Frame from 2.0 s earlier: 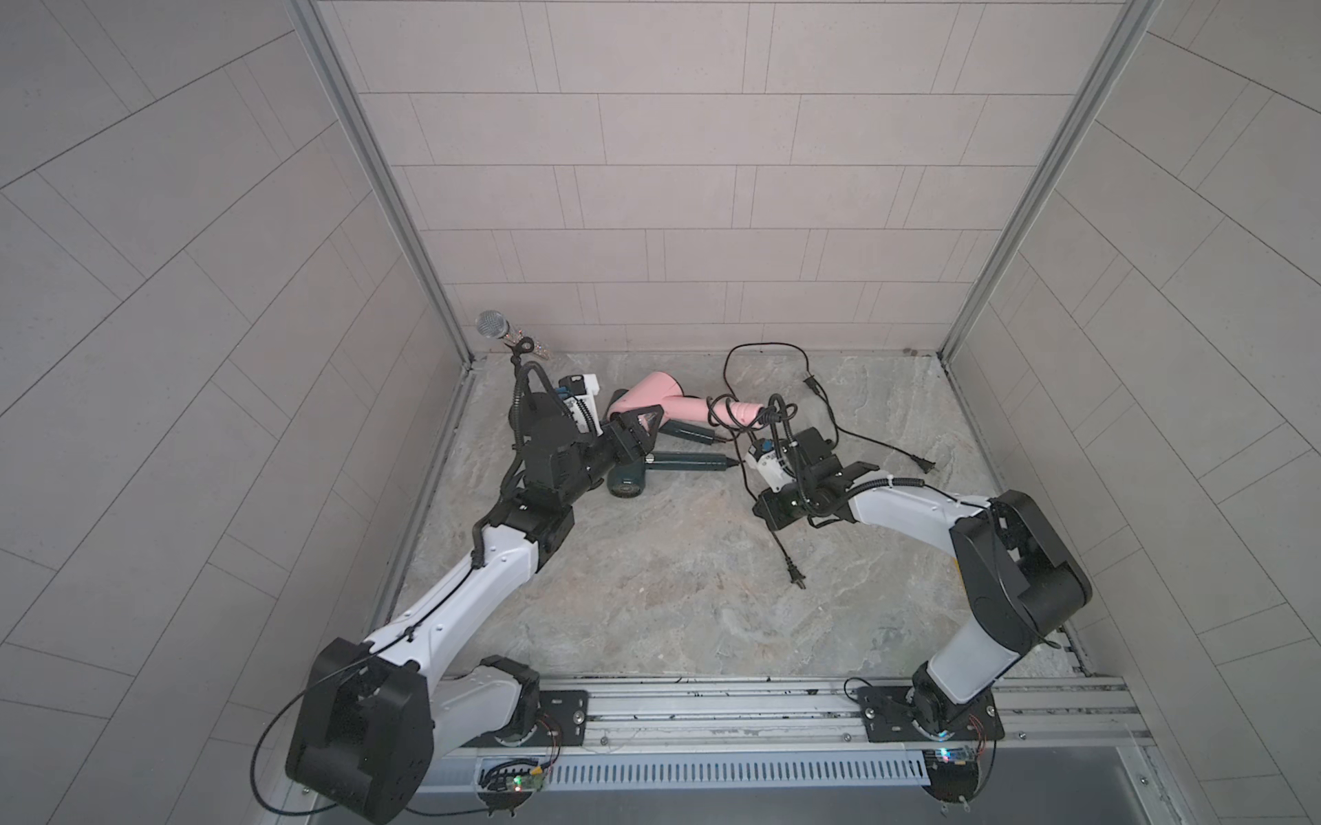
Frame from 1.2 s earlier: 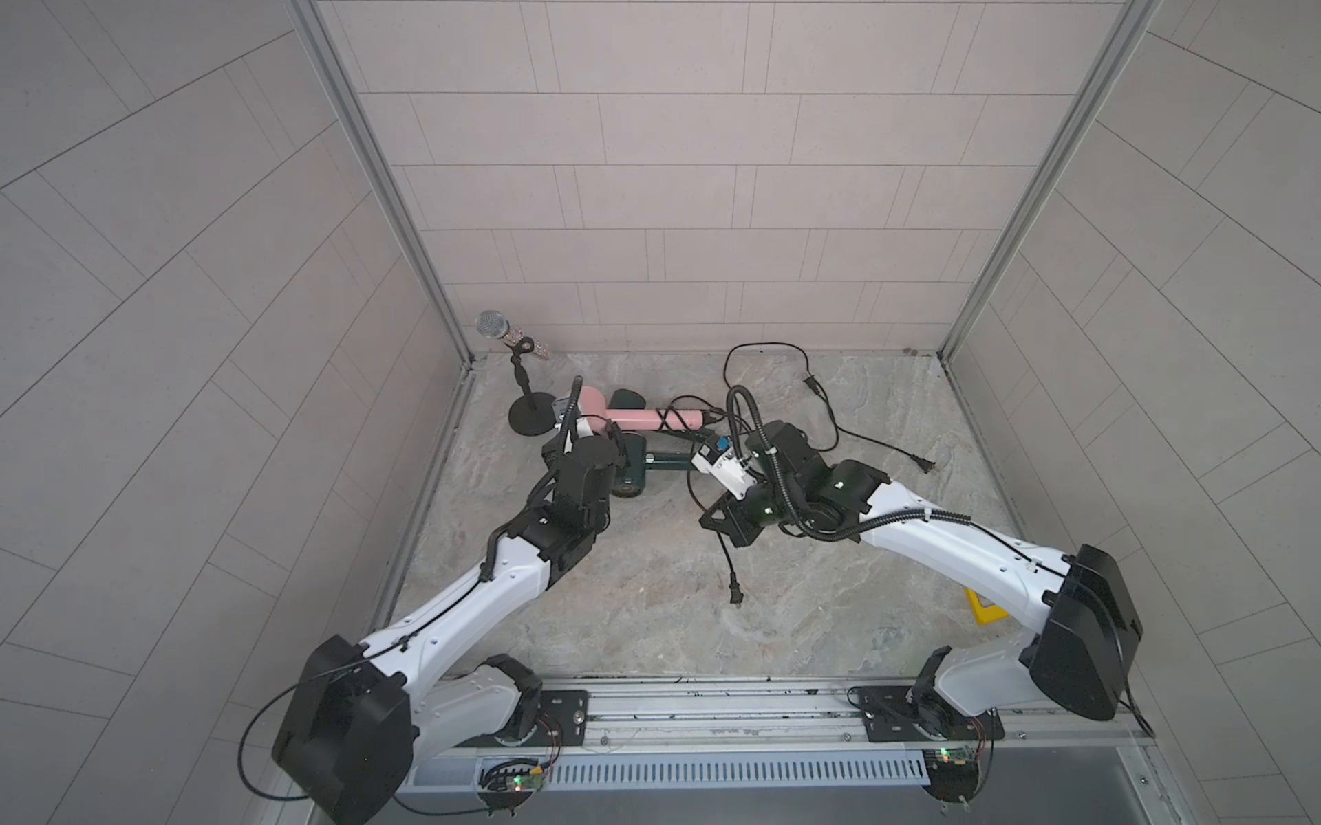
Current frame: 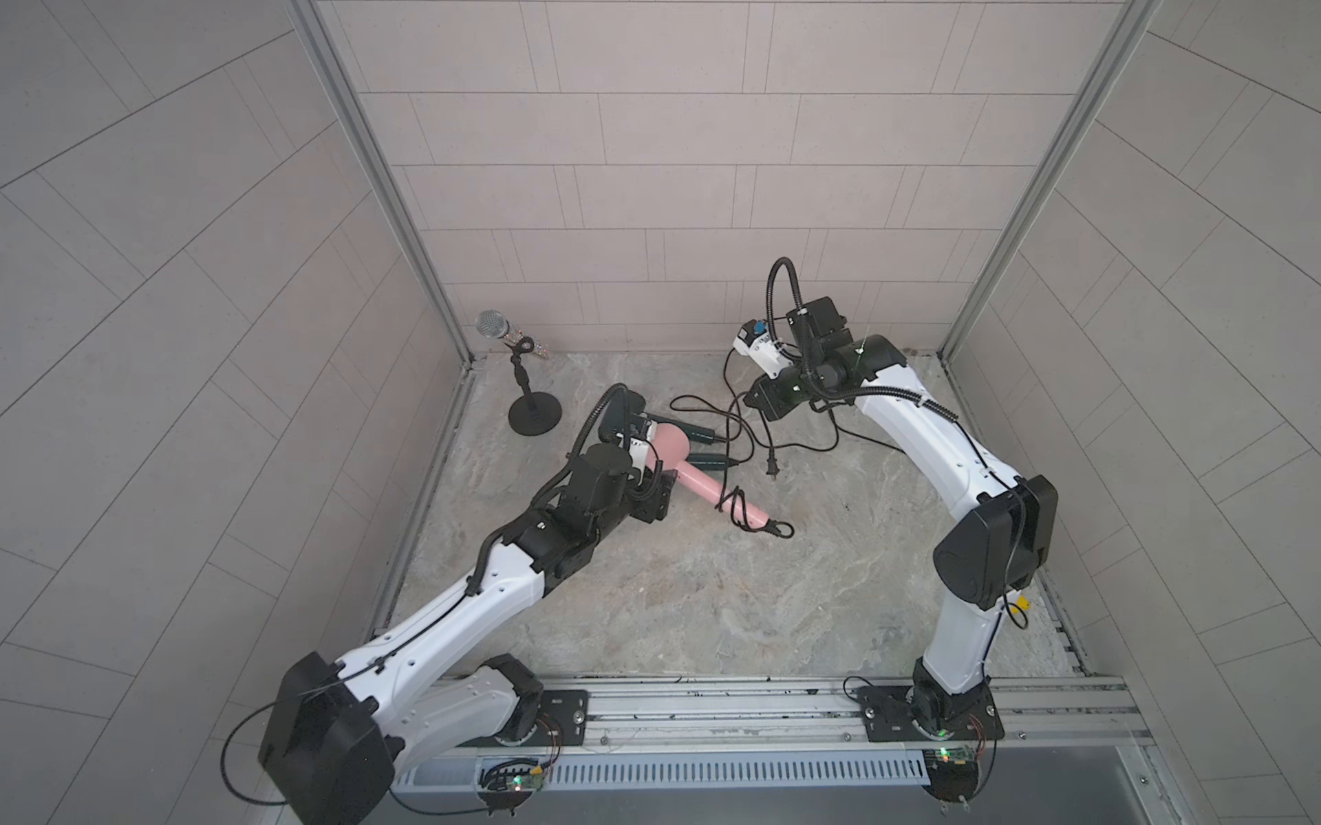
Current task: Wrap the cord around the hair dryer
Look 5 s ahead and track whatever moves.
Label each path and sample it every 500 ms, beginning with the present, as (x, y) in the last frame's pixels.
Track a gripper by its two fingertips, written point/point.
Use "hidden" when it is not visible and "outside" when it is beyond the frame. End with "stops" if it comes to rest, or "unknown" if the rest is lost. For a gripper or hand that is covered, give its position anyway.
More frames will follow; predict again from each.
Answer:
pink hair dryer: (694, 472) (696, 452) (687, 423) (660, 415) (646, 418) (653, 429) (660, 439) (660, 439) (656, 433) (661, 417) (668, 398)
left gripper: (646, 454)/(673, 474) (648, 448)/(679, 462) (642, 425)/(675, 433) (609, 427)/(646, 425) (589, 431)/(632, 429) (594, 439)/(639, 439) (601, 445)/(648, 448) (601, 444)/(648, 448) (599, 438)/(642, 443) (605, 418)/(637, 427) (616, 390)/(645, 405)
right gripper: (745, 398)/(751, 406) (753, 441)/(760, 450) (749, 464)/(753, 472) (718, 472)/(722, 481) (695, 478)/(699, 486) (702, 484)/(706, 493) (718, 493)/(722, 505) (746, 517)/(753, 532) (769, 491)/(777, 509) (772, 464)/(781, 483) (759, 458)/(766, 476)

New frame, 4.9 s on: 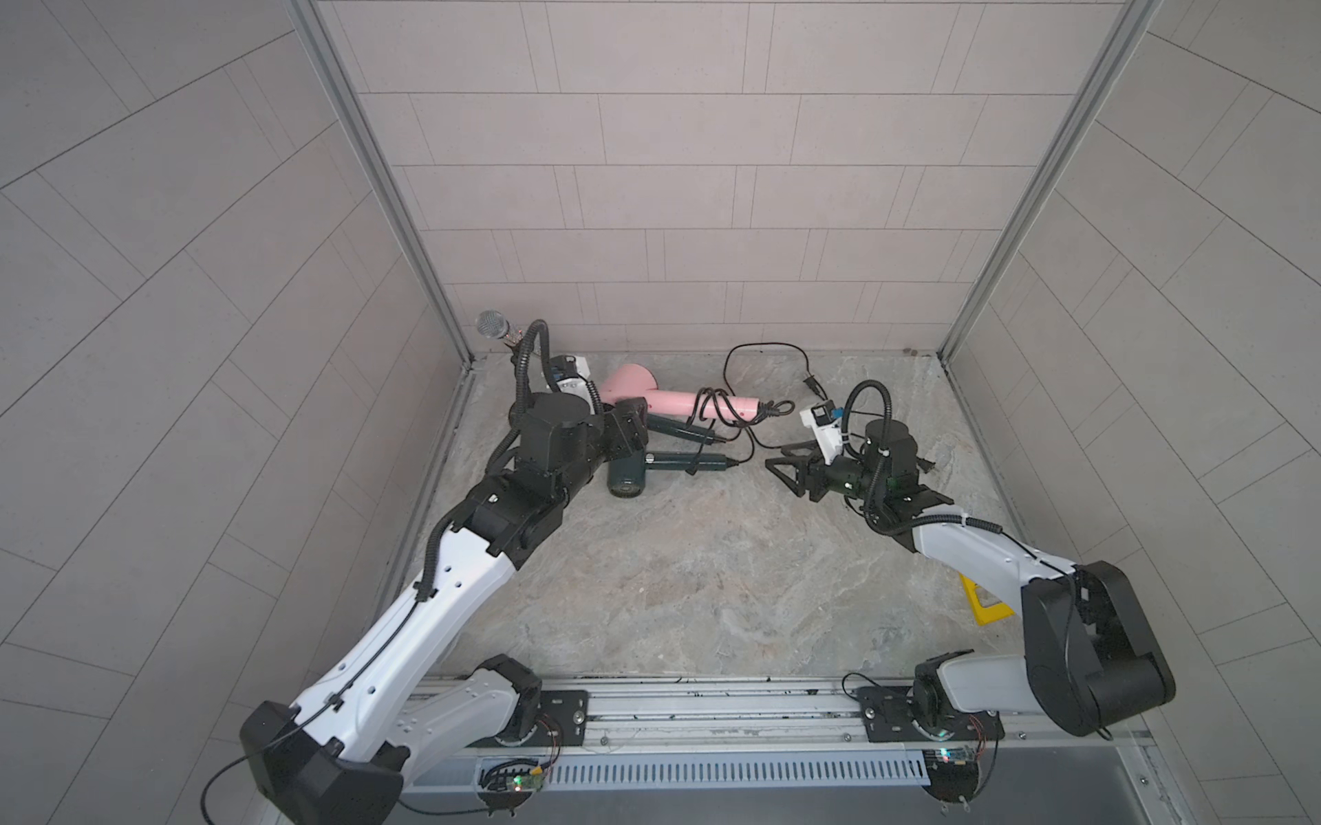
pink hair dryer: (667, 398) (673, 396) (677, 397) (685, 394) (689, 396) (695, 386) (665, 391) (644, 410) (639, 435) (656, 452) (669, 464)
left gripper: (615, 392)/(644, 406) (619, 386)/(648, 402) (623, 387)/(654, 404) (633, 382)/(664, 401) (638, 382)/(668, 400) (644, 378)/(676, 394) (609, 393)/(640, 400) (588, 412)/(626, 412) (581, 430)/(626, 429) (600, 438)/(643, 444) (615, 443)/(656, 454)
right gripper: (766, 458)/(774, 476) (741, 458)/(745, 476) (734, 459)/(741, 478) (731, 462)/(735, 475) (731, 460)/(735, 471) (731, 466)/(735, 474) (727, 501)/(731, 509) (711, 508)/(715, 516) (698, 489)/(704, 497) (690, 465)/(697, 474) (687, 450)/(694, 458)

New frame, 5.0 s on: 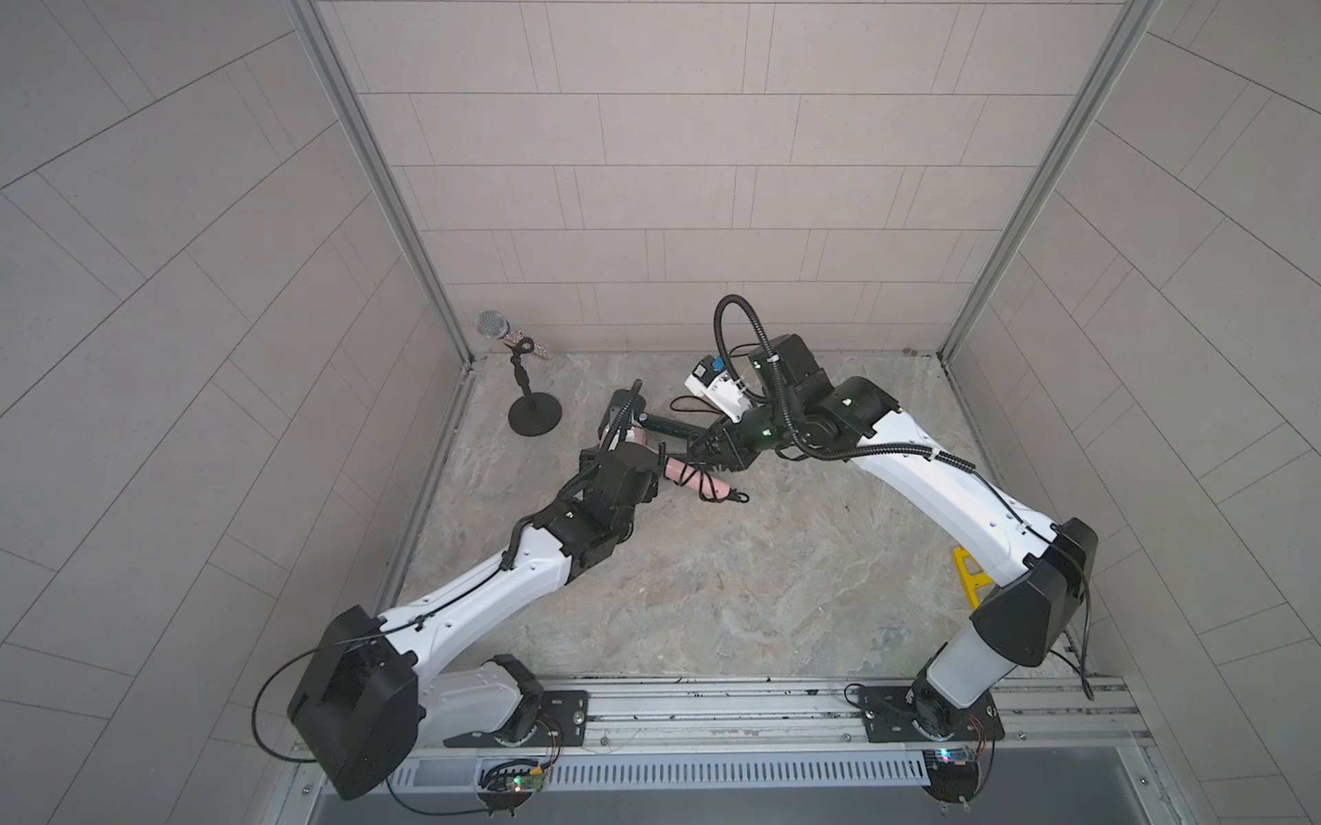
pink hair dryer: (669, 464) (700, 474) (691, 429) (683, 418) (677, 416) (675, 432) (677, 460) (680, 490) (680, 505) stops
left gripper: (615, 443)/(656, 454) (650, 445)/(679, 464) (644, 417)/(675, 427) (633, 417)/(665, 422) (623, 422)/(658, 425) (618, 436)/(658, 442) (624, 465)/(667, 472) (632, 495)/(677, 503) (635, 509)/(680, 517) stops
right gripper: (687, 450)/(694, 458) (739, 431)/(745, 439) (766, 464)/(772, 472) (735, 469)/(740, 477) (712, 473)/(716, 482) (704, 476)/(710, 484) (713, 496)/(720, 504) (724, 516)/(732, 525) (731, 526)/(740, 535) (735, 527)/(745, 536) (739, 528)/(751, 538)

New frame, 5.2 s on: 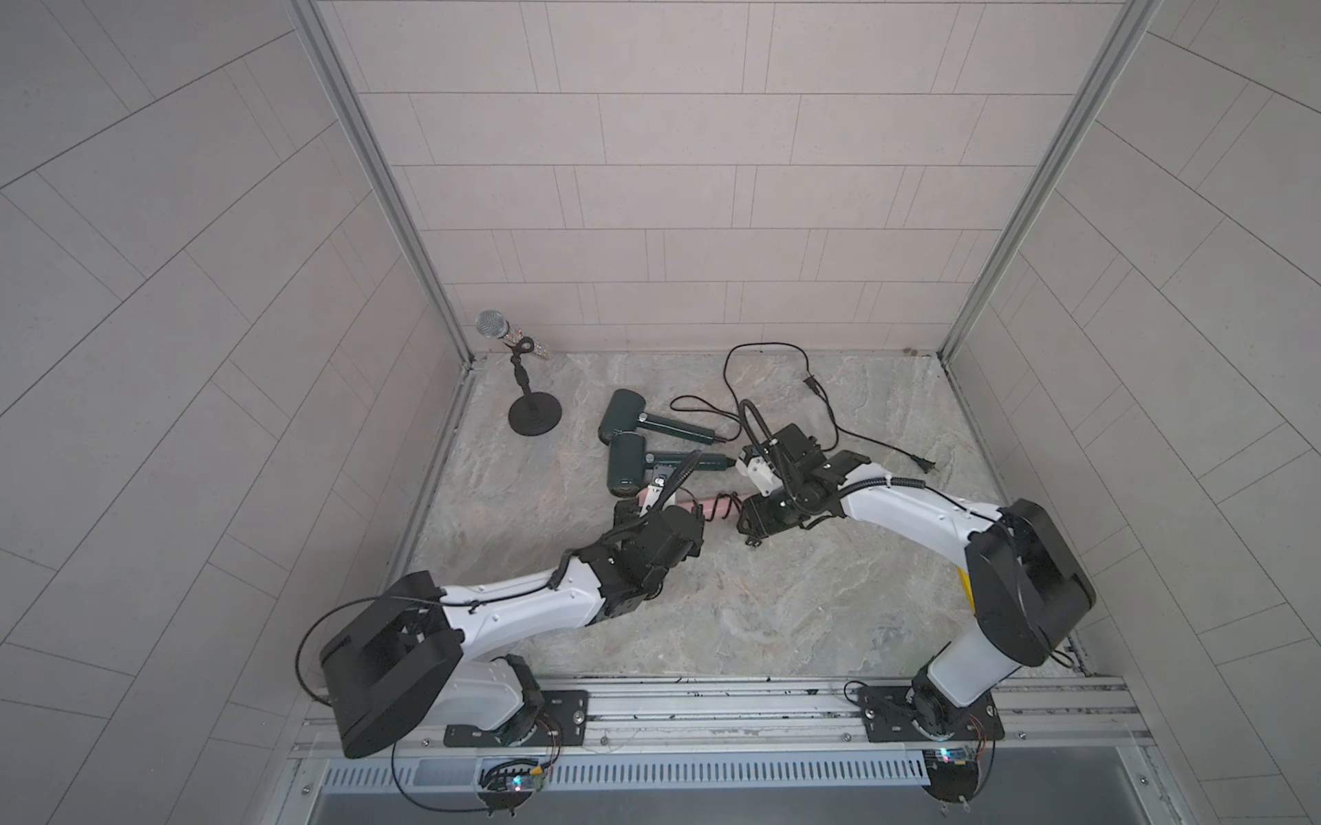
dark green hair dryer: (654, 462) (654, 462) (654, 462) (654, 462) (654, 462) (654, 462) (653, 461) (650, 453) (652, 391) (659, 379) (653, 374)
left gripper: (630, 507)/(673, 516) (611, 479)/(646, 487) (599, 454)/(627, 463) (602, 450)/(628, 458) (602, 450)/(626, 457) (608, 463)/(639, 465) (608, 463)/(641, 464) (605, 451)/(637, 456) (612, 390)/(635, 405) (614, 374)/(637, 388) (609, 368)/(633, 380)
right gripper: (741, 528)/(753, 538) (743, 506)/(756, 518) (747, 494)/(760, 506) (755, 491)/(770, 504) (763, 476)/(777, 492) (769, 492)/(783, 506) (772, 495)/(786, 510) (777, 487)/(789, 504) (788, 449)/(799, 467) (795, 473)/(807, 488) (796, 484)/(804, 494)

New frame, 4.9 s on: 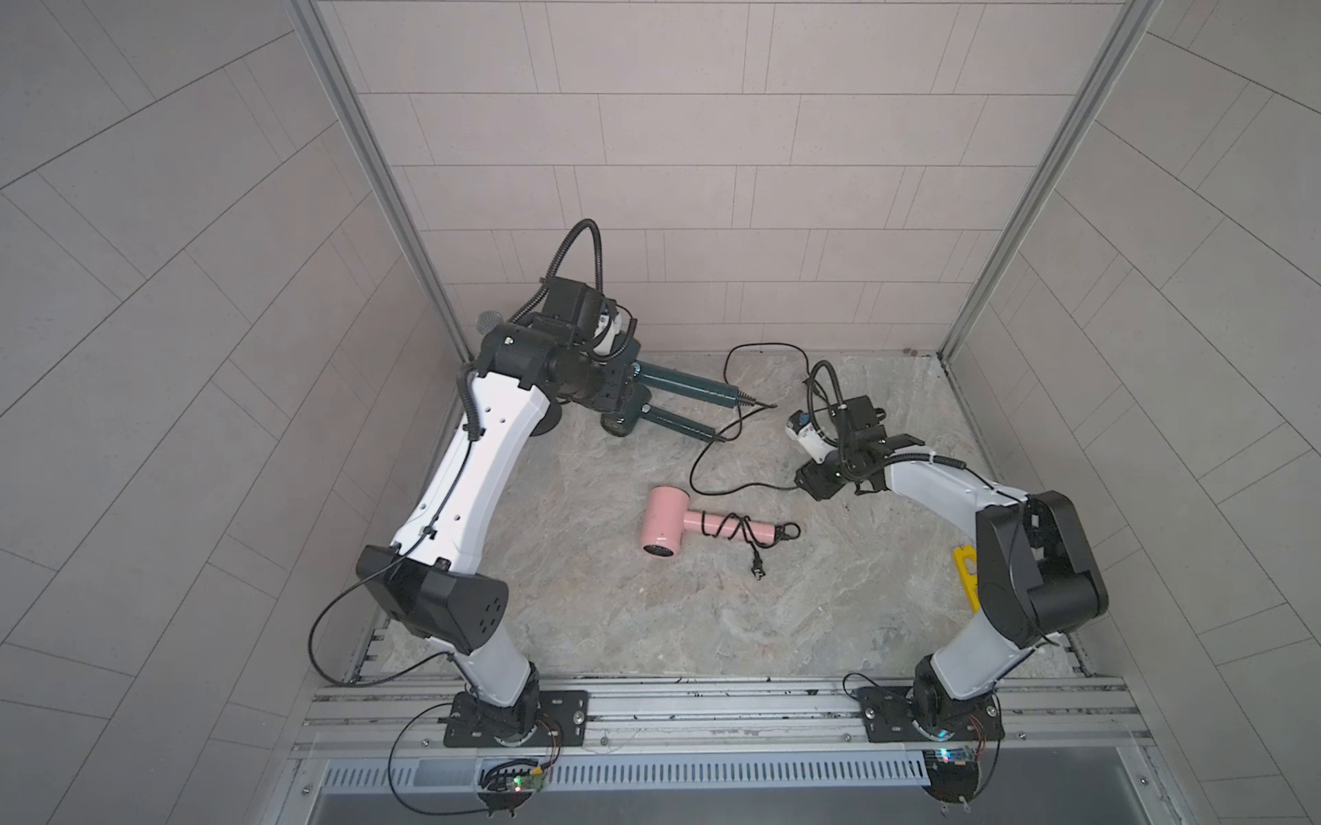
dark green hair dryer: (654, 375) (648, 371) (649, 371) (650, 370) (649, 371) (660, 395) (685, 433) (694, 421) (662, 379) (632, 378) (624, 378)
left gripper: (611, 369)/(634, 382) (605, 365)/(630, 375) (605, 365)/(630, 375) (606, 365)/(631, 375) (608, 367)/(633, 378) (628, 391)/(649, 407) (647, 422)/(665, 443) (656, 420)/(679, 443) (628, 391)/(656, 406) (594, 389)/(621, 402) (583, 387)/(614, 393)
right gripper: (797, 483)/(805, 493) (791, 488)/(802, 496) (788, 483)/(799, 491) (799, 472)/(809, 480) (802, 461)/(810, 469) (780, 450)/(788, 460) (812, 427)/(820, 435) (815, 427)/(824, 436) (813, 472)/(821, 483) (798, 491)/(807, 503) (770, 501)/(780, 513)

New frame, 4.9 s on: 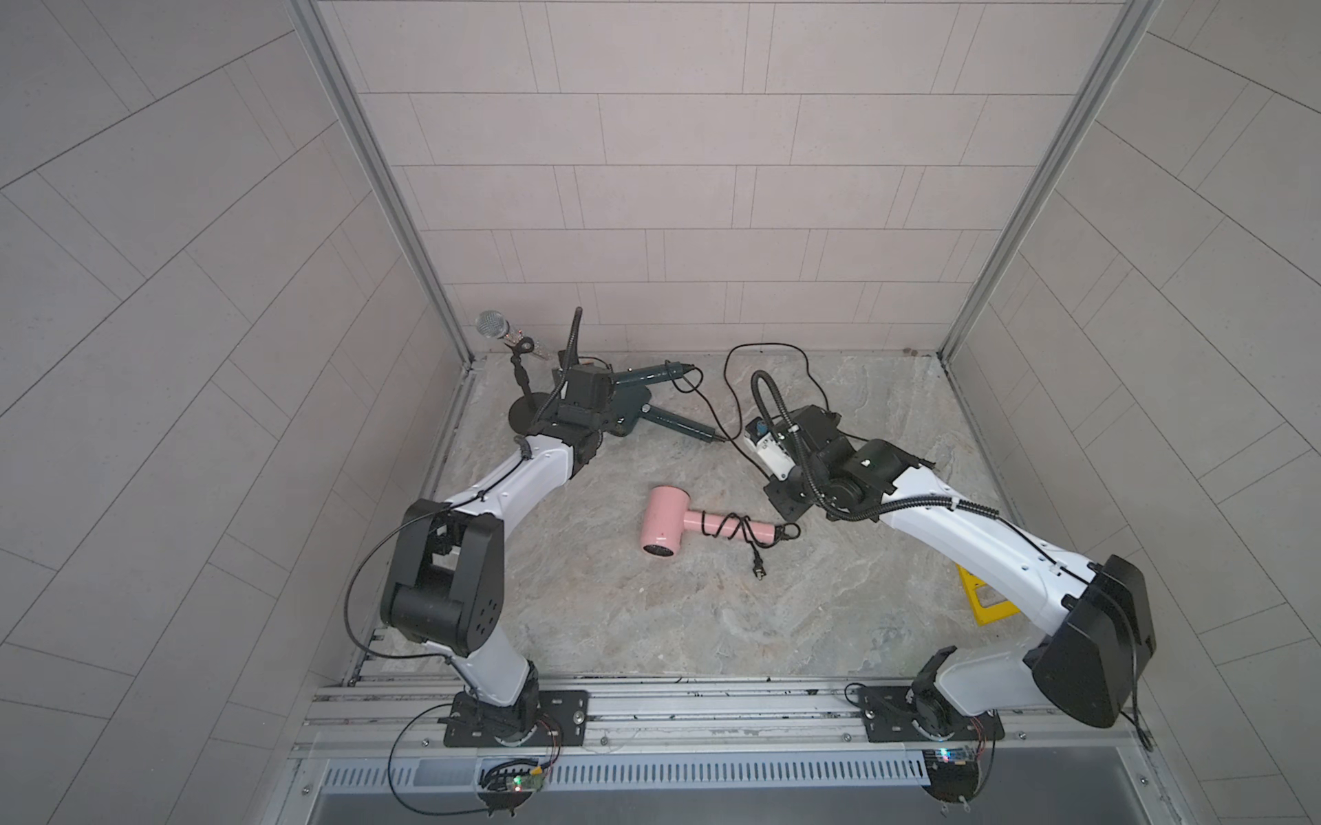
dark green hair dryer: (623, 379) (629, 377) (636, 384) (650, 398) (668, 419) (672, 414) (638, 387) (653, 413) (682, 431) (706, 456) (723, 468)
left gripper: (582, 388)/(613, 394) (586, 387)/(617, 393) (595, 391)/(628, 398) (611, 397)/(641, 411) (632, 410)/(659, 432) (637, 412)/(664, 429) (599, 396)/(628, 410) (615, 410)/(644, 424) (646, 420)/(670, 441) (669, 442)/(690, 462) (688, 450)/(707, 478)
right gripper: (772, 499)/(782, 511) (762, 508)/(772, 518) (758, 502)/(768, 512) (770, 462)/(780, 473) (780, 413)/(790, 423) (789, 405)/(799, 415) (782, 445)/(793, 455) (762, 434)/(772, 444) (787, 393)/(796, 403) (789, 384)/(797, 394) (790, 368)/(798, 379)

